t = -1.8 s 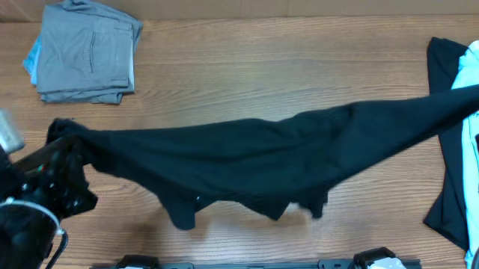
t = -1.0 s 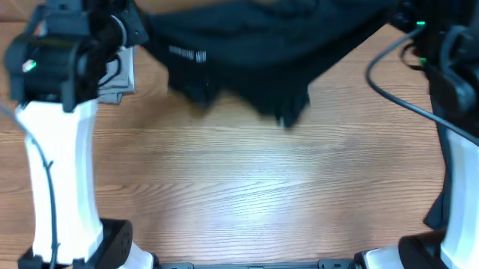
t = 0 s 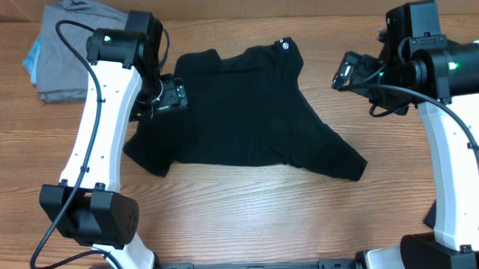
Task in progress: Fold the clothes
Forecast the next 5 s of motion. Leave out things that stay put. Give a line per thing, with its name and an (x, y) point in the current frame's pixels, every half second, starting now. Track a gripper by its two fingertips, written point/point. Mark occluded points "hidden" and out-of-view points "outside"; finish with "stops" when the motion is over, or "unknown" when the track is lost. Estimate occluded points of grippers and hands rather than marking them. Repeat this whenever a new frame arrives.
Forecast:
black t-shirt: (239, 116) (239, 116) (239, 116) (239, 116) (239, 116) (239, 116) (239, 116) (239, 116) (239, 116) (239, 122) (243, 136)
robot's left gripper: (145, 118)/(179, 108) (130, 140)/(162, 125) (131, 161)/(163, 144) (133, 169)/(166, 152) (135, 167)/(167, 149) (135, 166)/(167, 148) (135, 166)/(167, 148) (138, 164)/(165, 149) (137, 161)/(166, 145) stops
robot's right gripper: (335, 83)/(376, 98) (296, 89)/(328, 92) (263, 83)/(292, 80) (246, 79)/(275, 72) (248, 82)/(274, 76) (249, 84)/(272, 78) (258, 81)/(264, 80) (271, 84)/(271, 84) (279, 111)/(279, 111) (275, 161)/(275, 161) (271, 225)/(271, 225)

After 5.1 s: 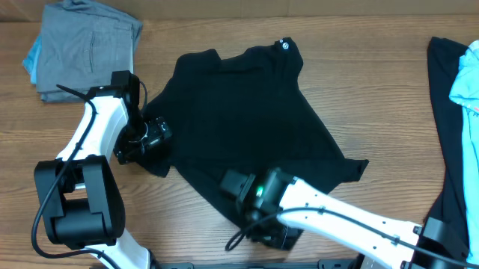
black t-shirt: (244, 140) (244, 142) (244, 142) (244, 142) (247, 141) (261, 134) stops
robot's left gripper: (135, 160)/(166, 142) (132, 159)/(161, 144) (176, 135)/(185, 132) (201, 146)/(214, 144) (191, 146)/(221, 142) (189, 140)/(223, 135) (202, 136)/(209, 135) (187, 138)/(188, 138) (178, 132)/(178, 132) (177, 134)/(177, 134) (161, 144)/(161, 144)
robot's right gripper: (264, 238)/(279, 236) (267, 199)/(306, 206) (300, 135)/(309, 138) (303, 138)/(304, 139) (312, 117)/(312, 117) (334, 100)/(334, 100) (377, 56)/(377, 56) (311, 103)/(311, 103) (300, 170)/(300, 170) (291, 220)/(291, 220) (292, 224)/(292, 224)

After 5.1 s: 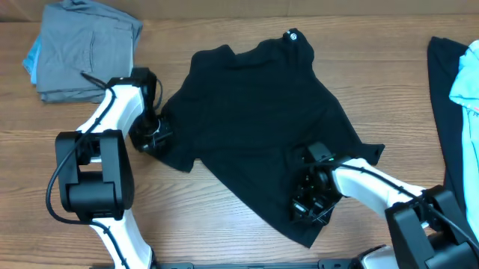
black t-shirt: (263, 133) (262, 126) (262, 124) (261, 124) (259, 124) (257, 125) (256, 127) (259, 133) (261, 136) (260, 137) (253, 140)
robot's left gripper: (159, 150)/(159, 150) (161, 160)/(161, 160) (174, 181)/(174, 180) (205, 150)/(208, 149) (210, 117)/(213, 116) (194, 123)/(200, 121) (181, 126)/(184, 124) (191, 150)/(191, 150) (223, 160)/(223, 160) (205, 162)/(208, 160) (177, 165)/(191, 154)
robot's right gripper: (294, 221)/(294, 221) (321, 189)/(321, 189) (351, 147)/(351, 147) (361, 131)/(361, 131) (338, 164)/(338, 164) (324, 178)/(324, 178) (346, 180)/(346, 180) (374, 175)/(374, 175) (389, 143)/(389, 143) (362, 147)/(362, 147) (362, 153)/(362, 153)

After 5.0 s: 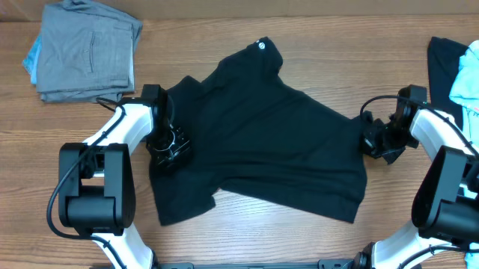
black t-shirt: (254, 140) (243, 144) (243, 144) (244, 144) (246, 145) (250, 148) (249, 148) (249, 148) (249, 148) (245, 147) (214, 137)
robot's left gripper: (179, 164)/(190, 156) (169, 167)/(196, 147) (169, 167)/(196, 147) (169, 167)/(196, 147) (169, 167)/(196, 148) (171, 165)/(199, 147) (188, 125)/(218, 116) (225, 88)/(225, 88) (211, 92)/(211, 92) (199, 96)/(199, 95) (133, 98)/(142, 91)
robot's right gripper: (362, 152)/(362, 152) (359, 160)/(359, 160) (344, 151)/(344, 151) (341, 160)/(341, 160) (351, 170)/(351, 170) (379, 184)/(379, 184) (398, 176)/(398, 176) (339, 168)/(339, 168) (304, 184)/(304, 184) (293, 195)/(293, 195) (293, 194)/(293, 194)

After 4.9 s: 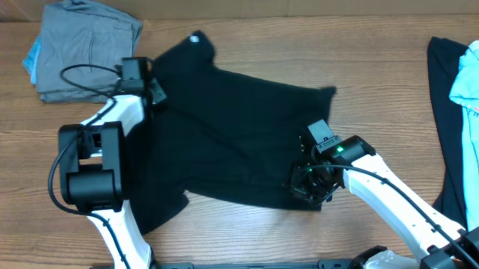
black t-shirt: (216, 137) (204, 133) (204, 133) (207, 135) (219, 140) stops
robot's left gripper: (141, 96)/(147, 92) (122, 98)/(151, 83) (160, 91)/(192, 81) (161, 101)/(193, 91) (170, 106)/(202, 95) (140, 114)/(180, 99) (127, 188)/(166, 166) (141, 239)/(177, 216) (141, 230)/(169, 200) (140, 234)/(165, 206) (138, 230)/(164, 202)
robot's right gripper: (293, 194)/(293, 194) (288, 182)/(292, 184) (292, 189)/(293, 189) (315, 195)/(315, 195) (335, 186)/(346, 193) (341, 147)/(374, 168) (346, 146)/(379, 168) (345, 146)/(378, 168) (344, 145)/(376, 167) stops

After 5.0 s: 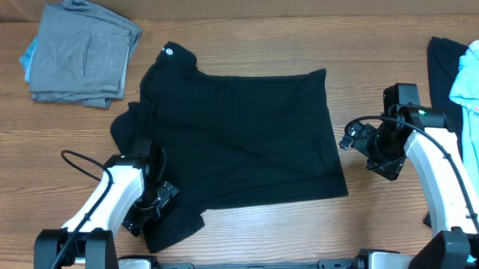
black t-shirt: (221, 141) (221, 140) (221, 140) (221, 140) (221, 140) (221, 148) (223, 140) (226, 132) (228, 129) stops
robot's left gripper: (138, 230)/(164, 202) (152, 214)/(167, 197) (160, 207)/(163, 204) (161, 207)/(163, 204) (163, 206)/(163, 206) (168, 229)/(168, 229) (158, 210)/(159, 210) (160, 174)/(160, 174) (161, 149)/(162, 149) (149, 152)/(174, 133) (160, 170)/(160, 170)
robot's right gripper: (342, 148)/(374, 169) (342, 148)/(374, 170) (332, 176)/(355, 195) (328, 185)/(344, 199) (333, 192)/(337, 195) (345, 191)/(345, 191) (357, 173)/(357, 173) (349, 141)/(349, 142) (340, 131)/(340, 131) (322, 127)/(339, 140) (333, 134)/(336, 136)

